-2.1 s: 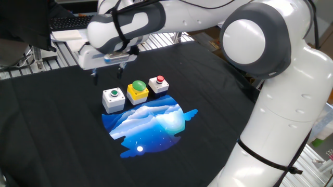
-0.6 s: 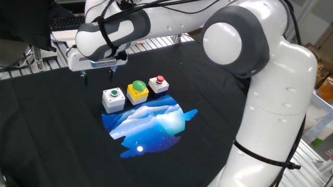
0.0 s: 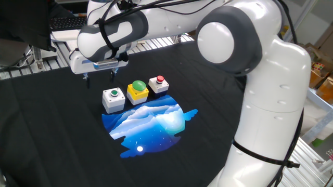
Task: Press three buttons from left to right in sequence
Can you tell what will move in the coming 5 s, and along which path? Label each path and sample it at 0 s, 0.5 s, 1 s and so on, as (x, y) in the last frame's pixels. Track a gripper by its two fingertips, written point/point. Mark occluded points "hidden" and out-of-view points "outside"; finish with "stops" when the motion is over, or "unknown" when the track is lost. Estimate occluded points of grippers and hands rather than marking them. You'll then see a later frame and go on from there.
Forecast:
gripper: (110, 83)/(90, 88) (111, 87)/(91, 92) (112, 89)/(92, 94) (113, 90)/(93, 95) stops

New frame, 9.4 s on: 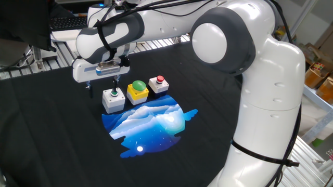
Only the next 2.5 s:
gripper: (113, 92)/(93, 97) (113, 86)/(92, 91) (115, 81)/(94, 86) (121, 78)/(102, 83) (127, 74)/(108, 79) (143, 68)/(125, 73)

